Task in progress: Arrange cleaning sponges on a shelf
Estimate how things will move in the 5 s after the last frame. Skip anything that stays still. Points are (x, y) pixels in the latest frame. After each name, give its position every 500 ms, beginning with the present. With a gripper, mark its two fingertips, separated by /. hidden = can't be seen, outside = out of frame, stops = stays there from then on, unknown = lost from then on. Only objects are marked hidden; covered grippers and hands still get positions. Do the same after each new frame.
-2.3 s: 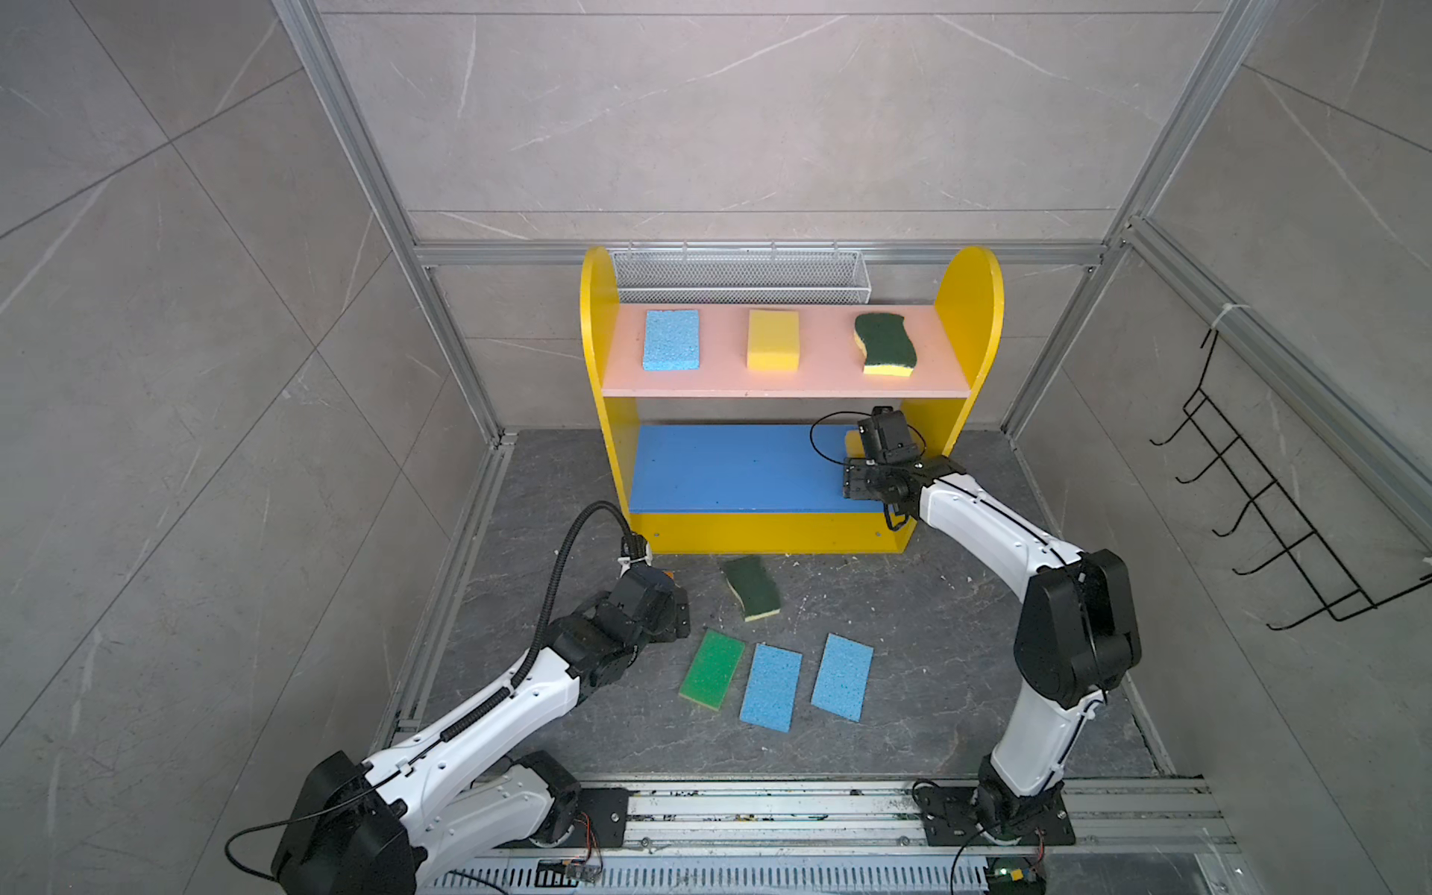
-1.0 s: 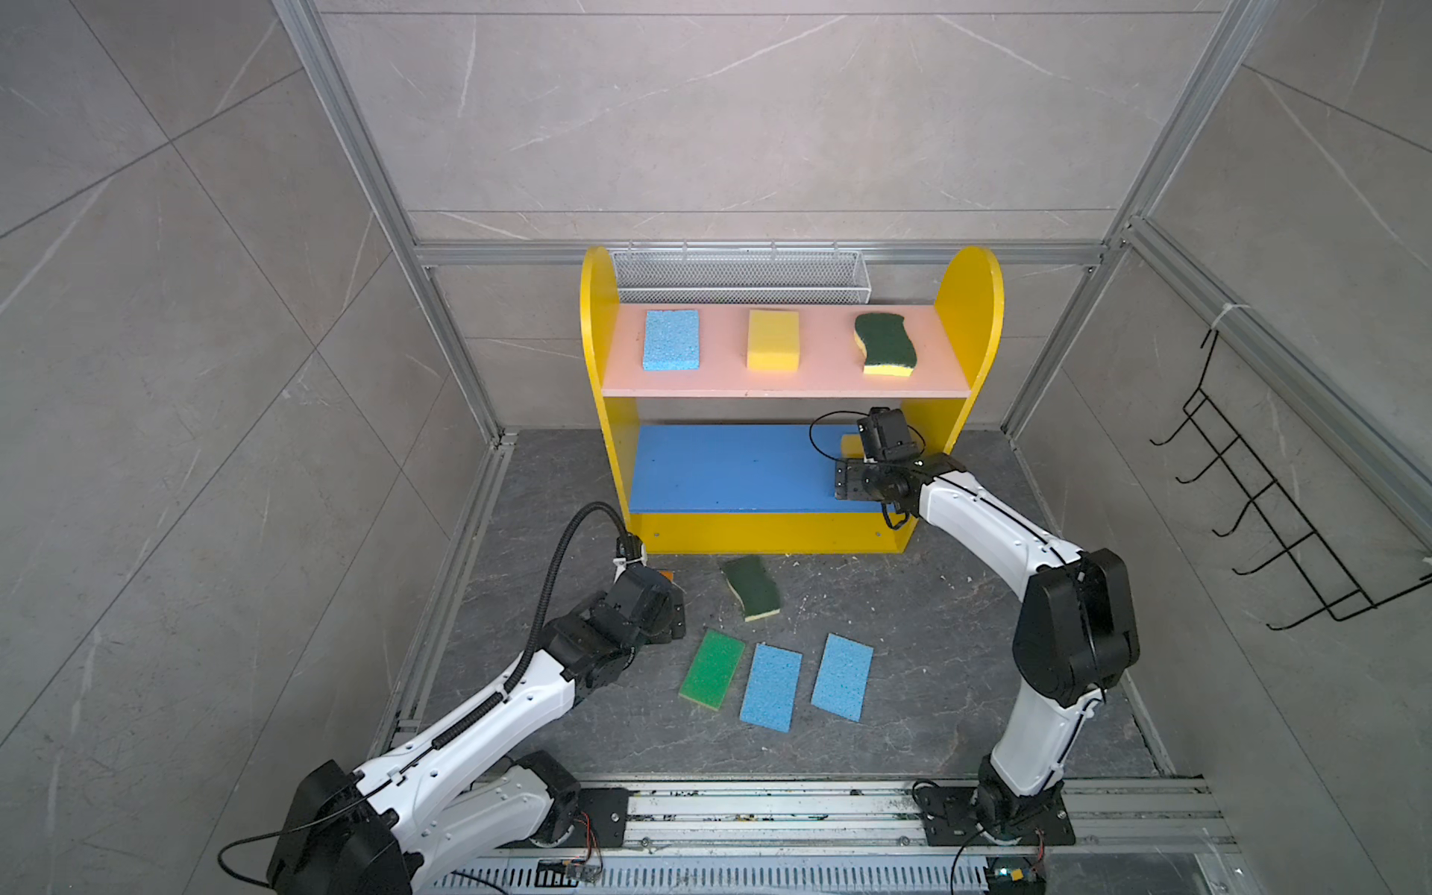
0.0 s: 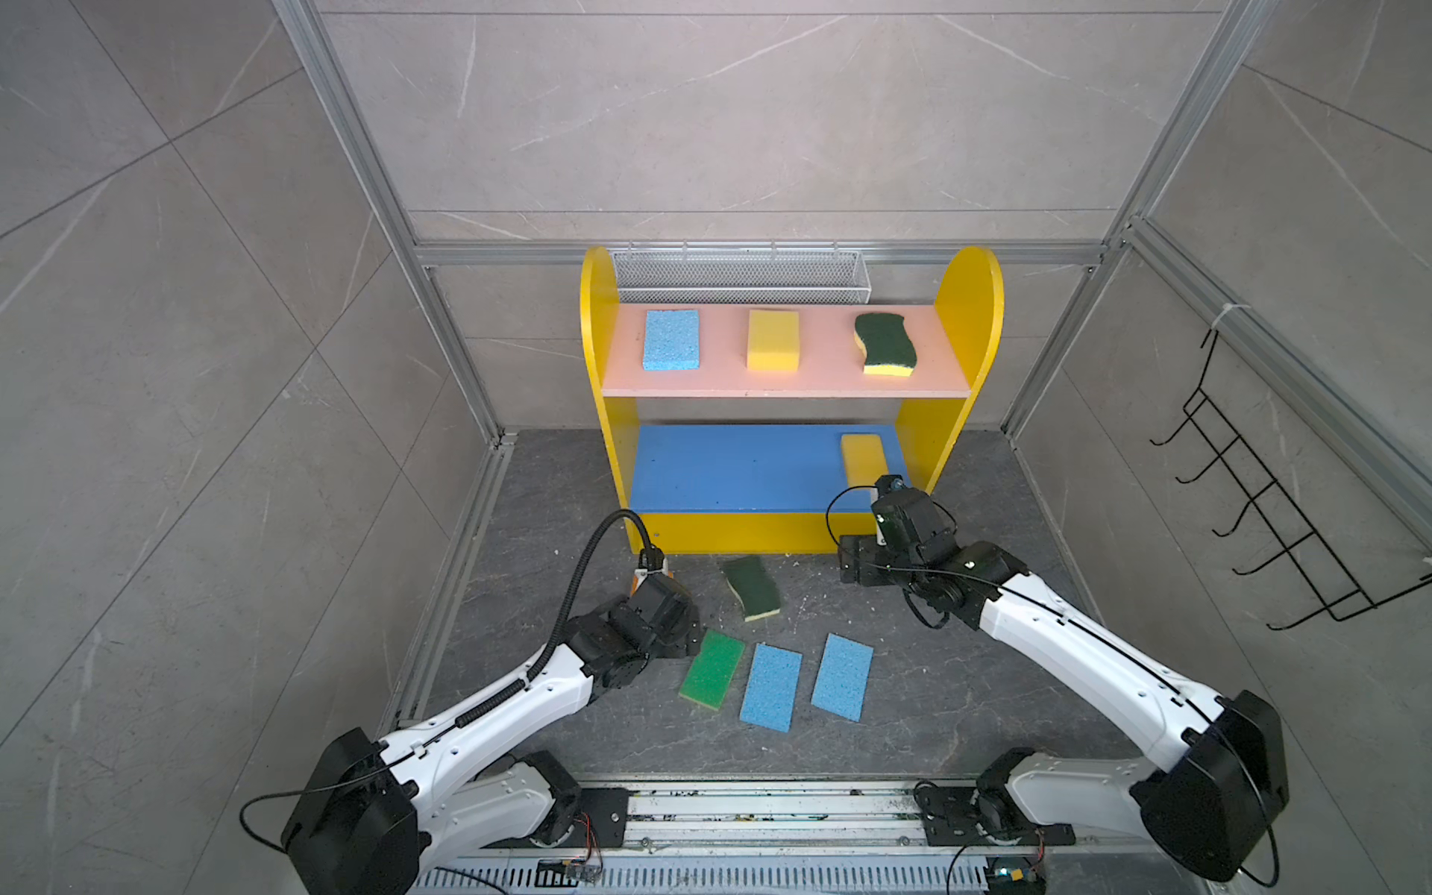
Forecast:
bright green sponge: (712, 669) (712, 669) hidden hidden hidden (756, 575) (766, 496) (773, 465) stops
robot's left gripper: (641, 621)/(693, 621) (660, 648)/(713, 652) (672, 676)/(725, 688) (678, 686)/(730, 698) (684, 682)/(726, 693) (719, 594)/(762, 603) (740, 521)/(779, 525) (751, 492)/(789, 492) stops
robot's right gripper: (840, 551)/(896, 548) (860, 595)/(916, 596) (868, 611)/(925, 614) (871, 613)/(928, 617) (877, 617)/(935, 621) (887, 617)/(946, 621) (889, 619)/(948, 621) (883, 622)/(942, 622) stops

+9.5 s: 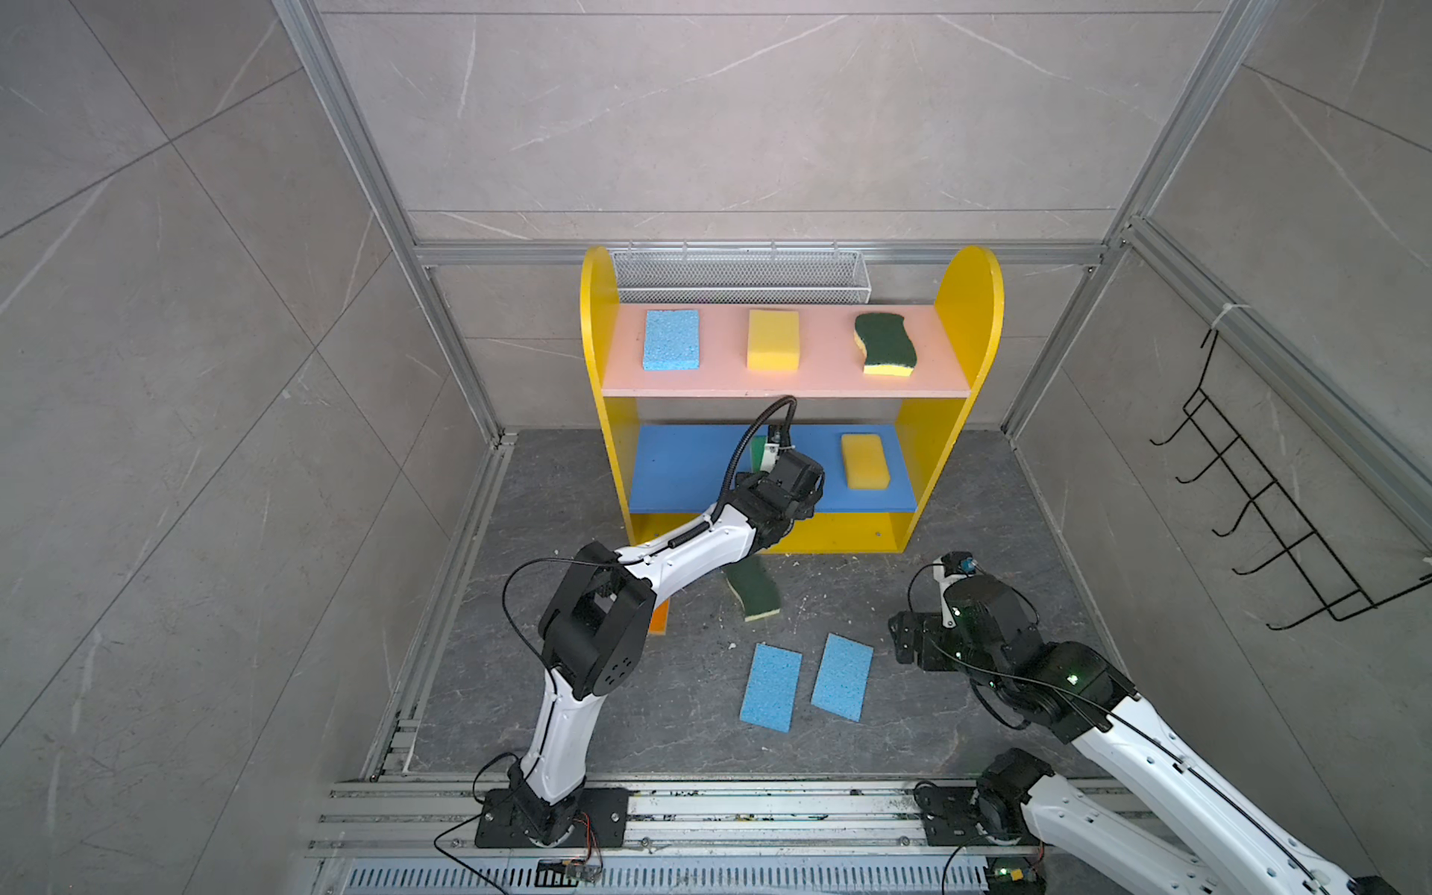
orange sponge: (649, 602) (649, 602) (649, 602) (649, 602) (649, 602) hidden hidden (656, 600) (666, 578) hidden (694, 517)
robot's left gripper: (753, 483)/(799, 484) (744, 482)/(792, 481) (741, 504)/(792, 512) (671, 575)/(728, 583) (613, 630)/(670, 622) (614, 636)/(669, 628) (626, 623)/(680, 619) (635, 618)/(678, 615) (628, 593)/(671, 590) (657, 529)/(701, 530) (660, 514)/(705, 517)
robot's right gripper: (890, 624)/(949, 625) (892, 626)/(951, 626) (892, 626)/(951, 627) (889, 626)/(948, 629) (874, 622)/(930, 625) (866, 616)/(922, 619) (864, 614)/(920, 617) (868, 612)/(925, 616) (875, 609)/(933, 613) (884, 605)/(942, 608) (886, 606)/(945, 609)

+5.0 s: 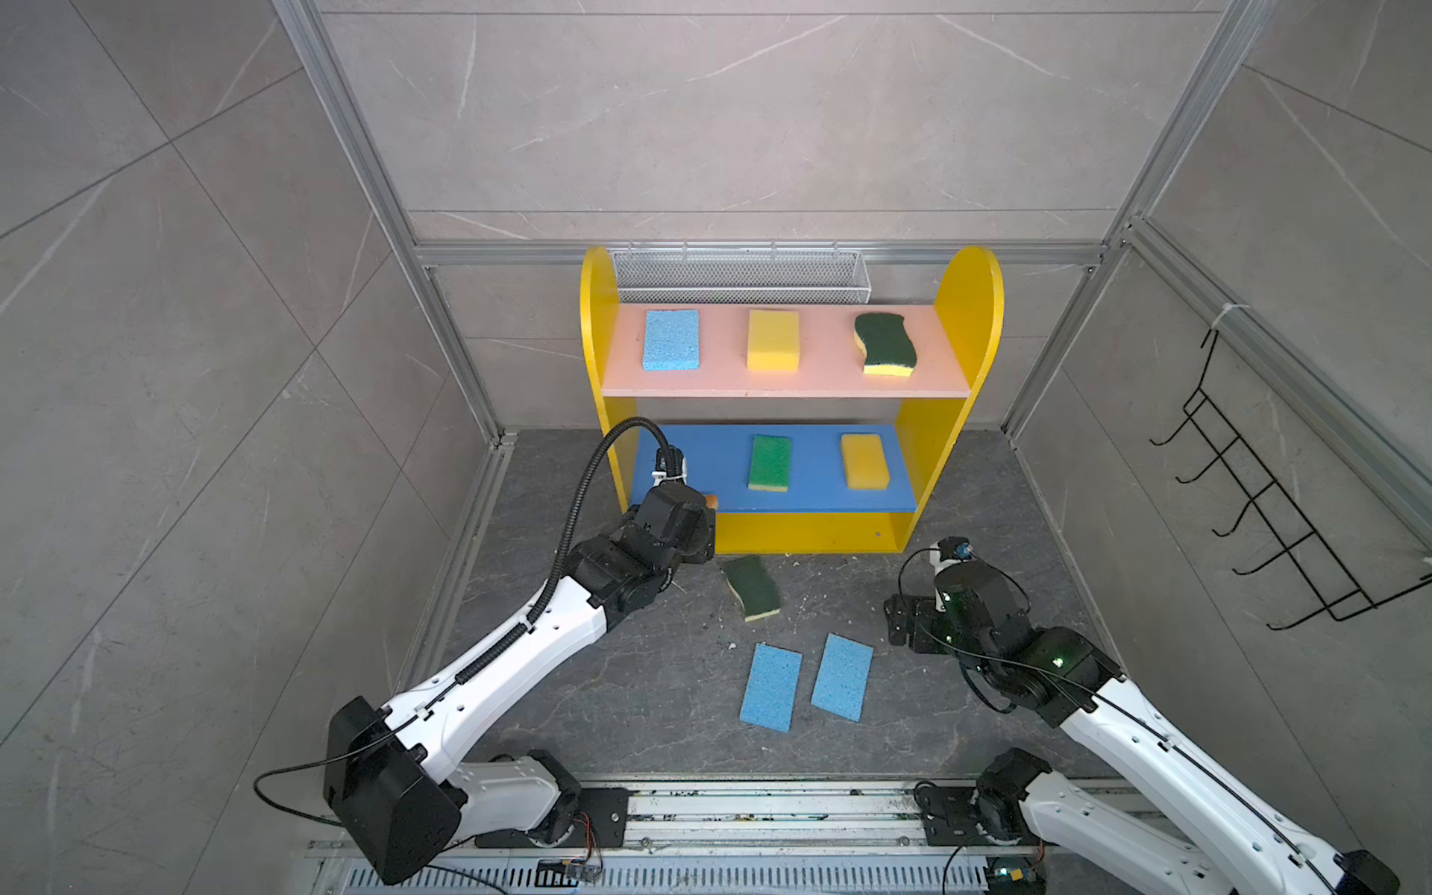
orange sponge: (694, 517) (689, 492) (687, 477) (683, 472) stops
robot's left gripper: (660, 514)/(705, 517) (659, 490)/(704, 494) (650, 492)/(691, 495) (655, 482)/(696, 484) (653, 479)/(697, 480) (650, 483)/(699, 484) (672, 471)/(724, 473) (717, 484)/(766, 486) (727, 479)/(775, 476) (737, 486)/(783, 481) (750, 482)/(795, 477)

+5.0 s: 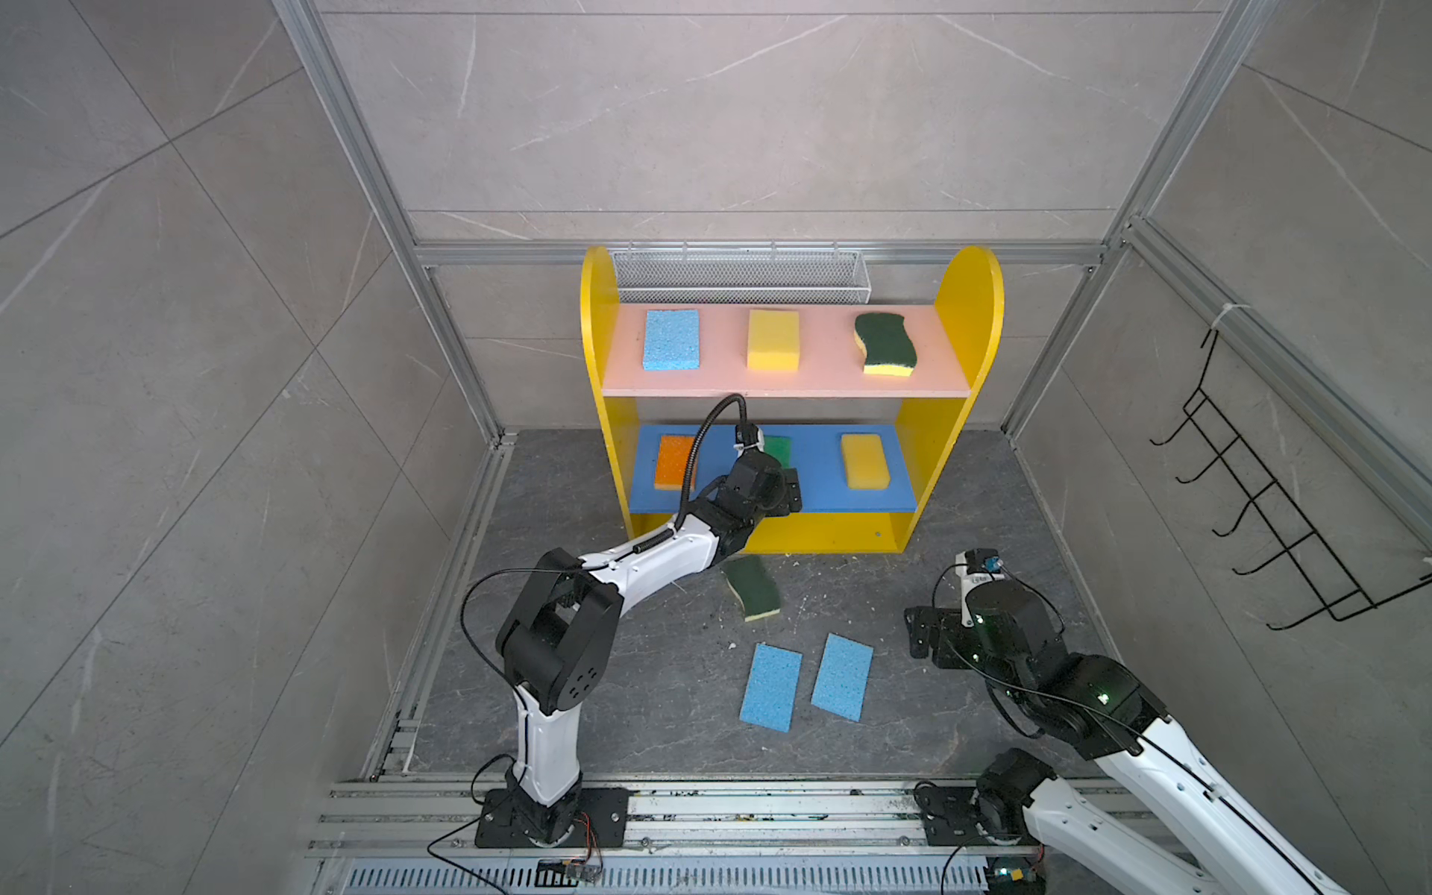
robot's left gripper: (750, 482)/(795, 477) (754, 484)/(799, 481) (728, 475)/(776, 472) (687, 480)/(736, 476) (653, 486)/(700, 476) (648, 490)/(693, 478) (653, 493)/(698, 482) (655, 486)/(700, 475) (659, 484)/(704, 473) (662, 484)/(707, 473) (642, 478)/(693, 469)

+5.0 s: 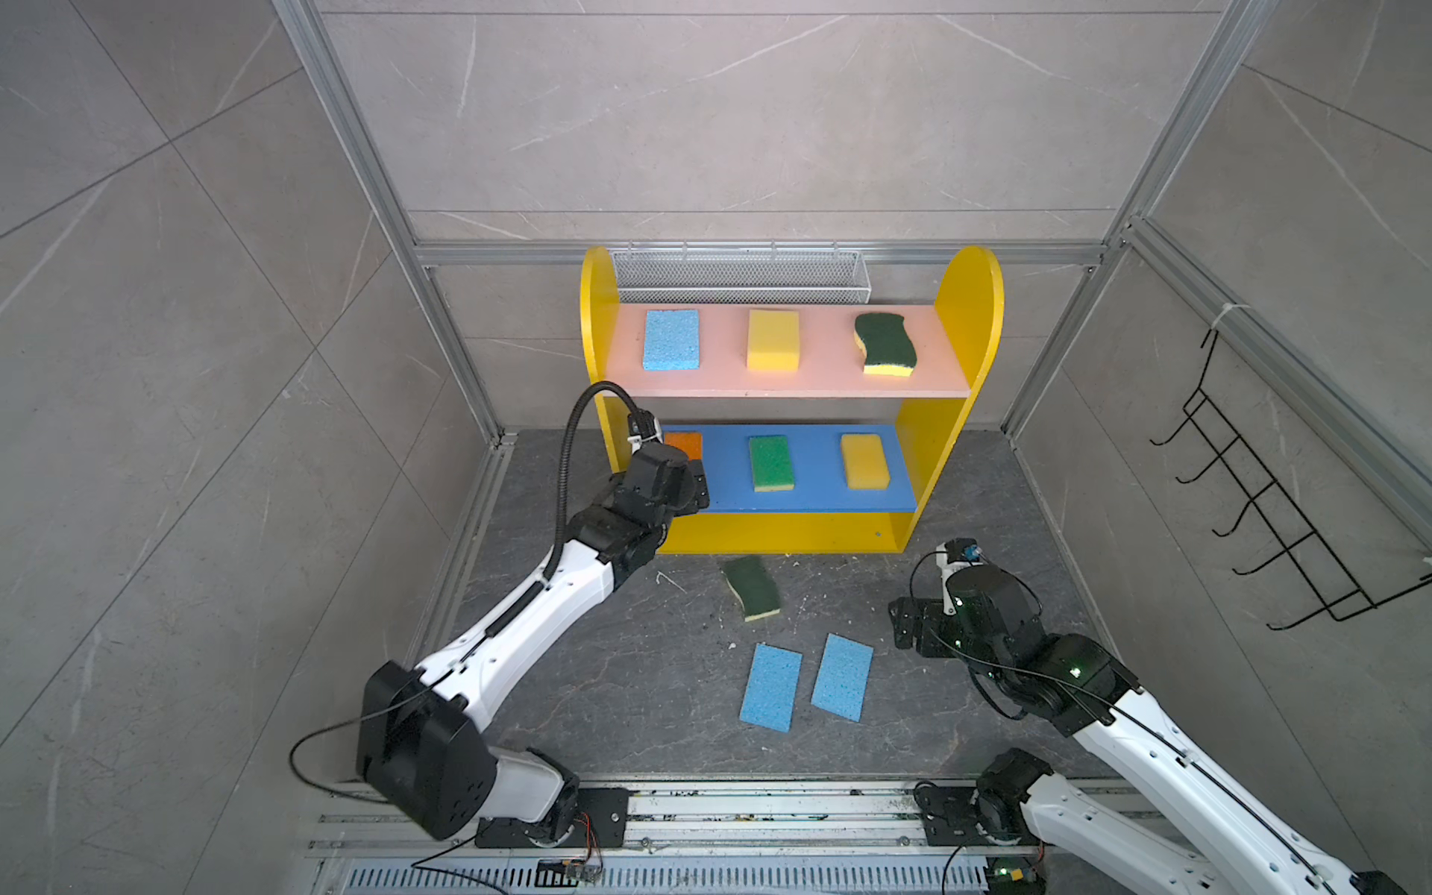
robot's left gripper: (642, 478)/(693, 469) (631, 496)/(686, 493) (658, 493)/(712, 493) (650, 475)/(704, 473) (649, 473)/(701, 469) (659, 473)/(703, 470) (661, 476)/(697, 473) (655, 480)/(698, 476) (654, 481)/(703, 478) (652, 497)/(707, 495) (605, 533)/(664, 530)
robot's right gripper: (890, 607)/(950, 609) (882, 599)/(941, 601) (883, 594)/(943, 595) (892, 579)/(956, 579) (900, 570)/(965, 570) (900, 570)/(966, 570) (905, 572)/(971, 573) (909, 575)/(974, 577) stops

